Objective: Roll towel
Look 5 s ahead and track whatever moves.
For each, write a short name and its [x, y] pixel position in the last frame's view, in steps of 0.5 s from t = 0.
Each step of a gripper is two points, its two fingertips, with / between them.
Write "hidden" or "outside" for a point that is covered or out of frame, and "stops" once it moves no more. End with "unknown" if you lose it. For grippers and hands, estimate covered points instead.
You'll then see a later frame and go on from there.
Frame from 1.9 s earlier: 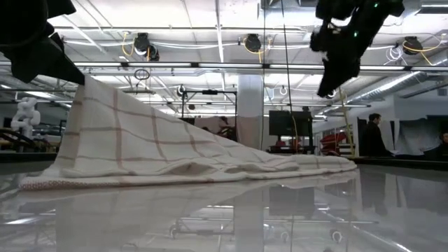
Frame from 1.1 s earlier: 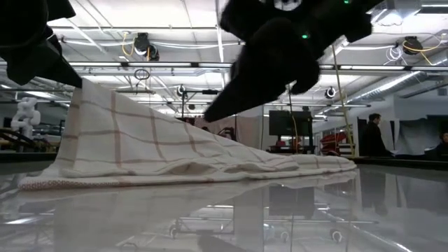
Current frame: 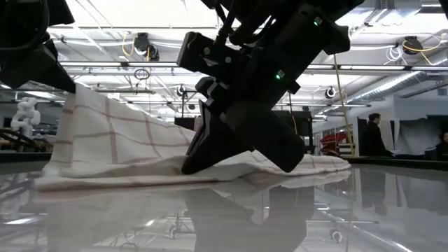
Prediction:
white checked towel: [158, 154] [148, 155] [146, 156] [146, 157] [147, 158] [146, 160] [143, 166] stops
robot's left gripper: [75, 88]/[76, 88] [62, 95]/[62, 95] [53, 97]/[53, 102] [36, 97]/[23, 113] outside outside [31, 161]/outside [37, 158]/outside [10, 167]/outside [83, 81]/[34, 56] [101, 130]/[70, 124]
robot's right gripper: [187, 169]/[187, 167] [184, 139]/[184, 138] [179, 128]/[179, 128] [178, 129]/[178, 128] [179, 129]/[179, 129] [179, 131]/[179, 131] [201, 142]/[197, 133] [126, 114]/[129, 104] [113, 81]/[116, 76] [170, 148]/[171, 144] [184, 180]/[184, 180]

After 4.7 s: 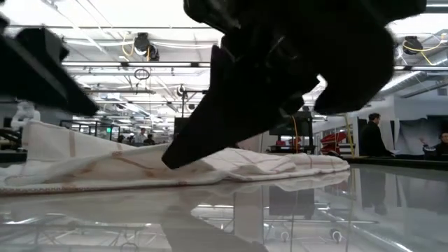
white checked towel: [142, 166] [142, 166] [141, 167] [140, 166] [138, 166] [136, 165] [132, 163] [127, 160] [127, 162] [134, 168] [134, 168]
robot's left gripper: [96, 116]/[58, 107] [108, 136]/[85, 132] [84, 160]/[49, 160] [51, 184]/[24, 190] [20, 173]/[19, 173] outside outside outside outside outside [38, 81]/[31, 82]
robot's right gripper: [173, 162]/[174, 161] [178, 185]/[179, 185] [179, 189]/[179, 189] [176, 188]/[176, 188] [174, 187]/[174, 187] [173, 186]/[173, 186] [187, 155]/[188, 155] [181, 181]/[182, 180] [176, 191]/[176, 191] [189, 182]/[189, 182] [301, 118]/[301, 118]

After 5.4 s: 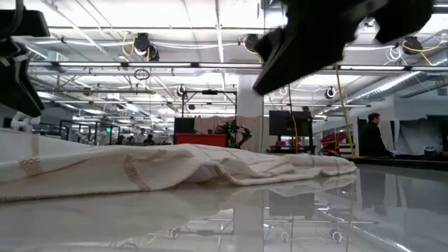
white checked towel: [134, 168] [134, 168] [135, 168] [137, 167] [140, 166] [144, 167] [159, 172] [174, 175] [181, 171] stops
robot's left gripper: [42, 109]/[39, 114] outside [10, 138]/outside [9, 132]/[9, 133] outside [42, 118]/[39, 124] [112, 98]/[114, 101] [176, 109]/[177, 109] [171, 148]/[171, 148] [176, 165]/[177, 165] [159, 138]/[159, 138]
robot's right gripper: [256, 93]/[256, 93] [174, 88]/[174, 88] [92, 108]/[92, 108] [101, 168]/[101, 168] [102, 174]/[103, 174] [131, 130]/[131, 130] [217, 232]/[217, 232] [308, 166]/[308, 166] [254, 115]/[254, 115] [238, 178]/[238, 178] [261, 199]/[261, 199]

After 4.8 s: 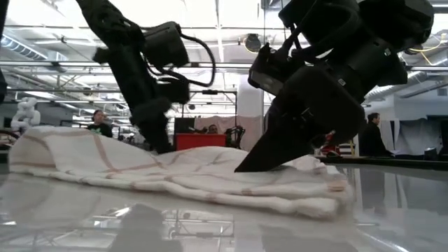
white checked towel: [176, 172] [183, 171] [189, 170] [194, 169] [197, 170] [199, 165] [192, 167] [191, 168] [192, 167] [186, 167] [188, 170]
robot's left gripper: [168, 157]/[168, 157] [152, 131]/[152, 130] [182, 128]/[179, 130] [193, 143]/[192, 146] [189, 156]/[189, 156] [178, 119]/[178, 120] [164, 138]/[164, 138] [165, 132]/[165, 132] [165, 127]/[165, 127] [151, 132]/[151, 132] [164, 124]/[160, 130]
robot's right gripper: [252, 193]/[252, 193] [271, 182]/[271, 182] [295, 186]/[295, 186] [309, 191]/[309, 191] [313, 194]/[313, 194] [319, 183]/[319, 183] [334, 134]/[324, 136] [285, 134]/[285, 132] [279, 167]/[279, 167] [291, 176]/[291, 176] [290, 165]/[290, 165]

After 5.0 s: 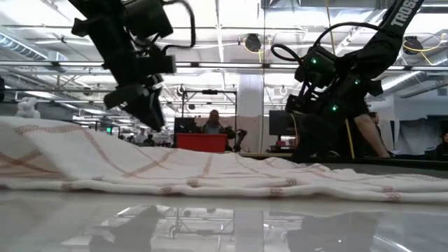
white checked towel: [188, 170] [188, 170] [183, 169] [183, 168] [180, 167] [176, 166] [175, 166] [174, 167] stops
robot's left gripper: [164, 124]/[160, 130] [182, 150]/[178, 154] [179, 150]/[179, 150] [172, 146]/[169, 148] [158, 161]/[157, 162] [147, 140]/[147, 140] [128, 140]/[128, 140] [121, 141]/[121, 142] [157, 123]/[155, 127] [173, 129]/[172, 132] [168, 136]/[167, 138]
robot's right gripper: [290, 165]/[290, 165] [288, 163]/[288, 163] [289, 163]/[289, 163] [284, 160]/[284, 160] [290, 171]/[290, 171] [292, 176]/[292, 176] stops

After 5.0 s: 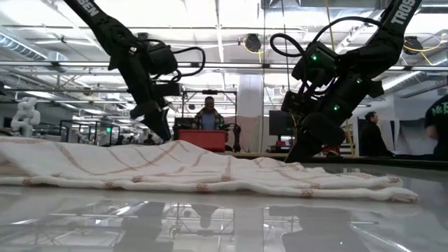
white checked towel: [171, 167] [171, 167] [171, 167] [172, 167] [172, 167] [172, 167] [172, 167] [172, 167] [172, 167] [178, 166] [180, 166]
robot's left gripper: [168, 136]/[167, 138] [167, 144]/[162, 148] [171, 145]/[167, 149] [171, 138]/[171, 138] [165, 131]/[165, 131] [159, 133]/[159, 133] [171, 136]/[171, 135] [151, 157]/[151, 158] [154, 159]/[154, 160] stops
robot's right gripper: [293, 177]/[293, 177] [293, 177]/[293, 177] [293, 177]/[293, 177] [293, 177]/[293, 177] [294, 178]/[294, 178] [295, 170]/[294, 169] [295, 147]/[294, 139] [286, 141]/[289, 143] [281, 156]/[286, 158] [288, 162]/[289, 163] [292, 151]/[292, 152]

